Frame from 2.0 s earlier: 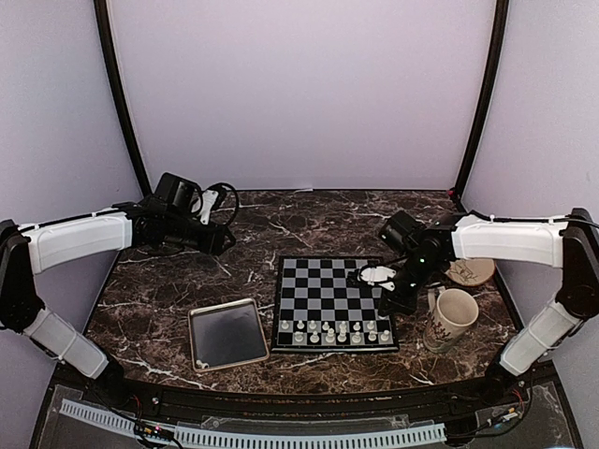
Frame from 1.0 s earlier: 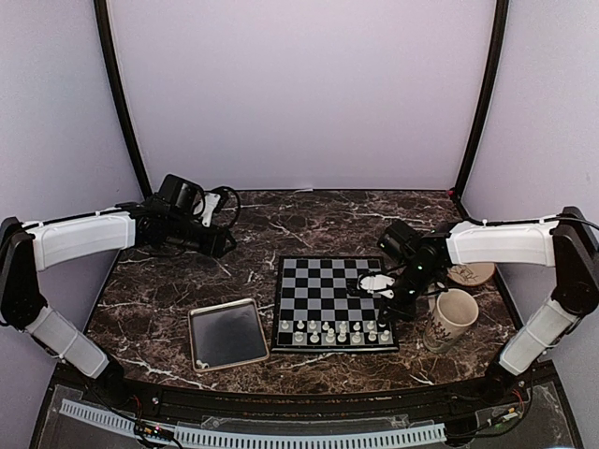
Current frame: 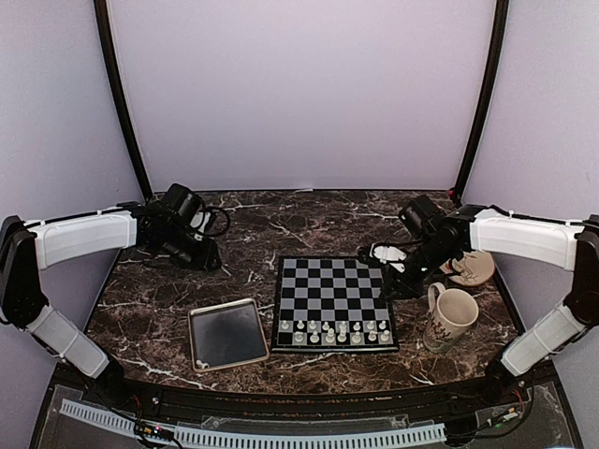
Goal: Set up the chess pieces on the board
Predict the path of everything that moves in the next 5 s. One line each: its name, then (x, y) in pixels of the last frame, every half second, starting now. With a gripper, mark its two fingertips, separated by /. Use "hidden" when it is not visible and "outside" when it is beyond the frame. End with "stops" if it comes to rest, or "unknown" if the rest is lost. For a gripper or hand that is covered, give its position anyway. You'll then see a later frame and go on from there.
white chess rook: (201, 364) (201, 364) (201, 364) (201, 364) (201, 364) (201, 364) (204, 364) (203, 366) (202, 368) (196, 371) (192, 375)
square metal tray: (227, 334) (227, 334) (227, 334) (227, 334) (227, 334) (227, 334) (227, 335) (225, 339) (225, 340) (221, 345) (217, 351)
robot's left gripper: (207, 265)/(220, 266) (198, 319)/(212, 319) (197, 342)/(214, 335) (192, 358)/(209, 351) (198, 358)/(213, 350) (196, 363)/(211, 356) (202, 362)/(215, 357) (199, 363)/(213, 361) (201, 363)/(211, 364) (192, 367)/(204, 369) (188, 372)/(198, 374)

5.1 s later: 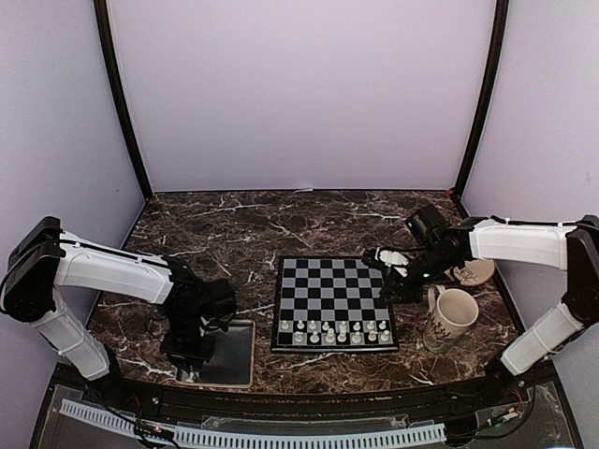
white chess rook: (192, 376) (208, 363) (235, 335) hidden hidden hidden hidden (292, 292) (292, 291) hidden (292, 290)
robot's left gripper: (188, 374)/(197, 375) (210, 358)/(214, 359) (254, 311)/(258, 313) (286, 275)/(289, 276) (293, 279)/(296, 281) (289, 280)/(297, 286) (292, 266)/(302, 272) (284, 284)/(294, 290) (287, 283)/(294, 287) (288, 287)/(294, 291) (292, 286)/(296, 288)

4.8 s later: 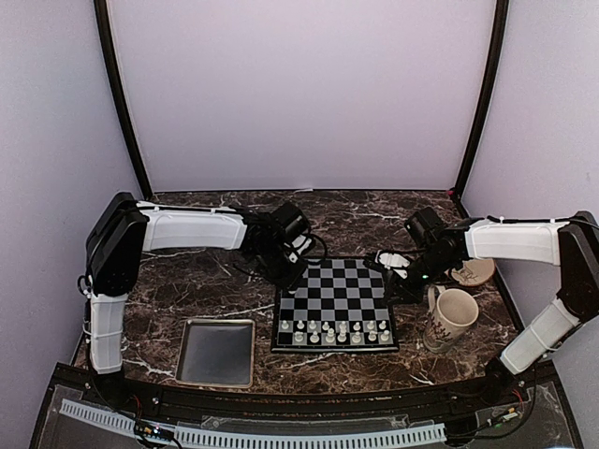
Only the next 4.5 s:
white chess rook: (292, 291) (292, 290) hidden hidden hidden hidden hidden hidden hidden (284, 337)
robot's left gripper: (292, 286)/(296, 288) (291, 285)/(295, 286) (275, 305)/(278, 308) (280, 328)/(282, 332) (283, 331)/(286, 335) (286, 333)/(288, 337) (286, 333)/(289, 337) (285, 332)/(289, 338) (284, 330)/(290, 339) (283, 283)/(290, 293)
robot's right gripper: (384, 302)/(386, 295) (384, 302)/(386, 295) (386, 301)/(388, 294) (387, 300)/(389, 293) (387, 300)/(389, 293) (387, 300)/(390, 293) (387, 300)/(390, 293) (387, 300)/(390, 293) (388, 299)/(390, 292) (393, 273)/(395, 266)

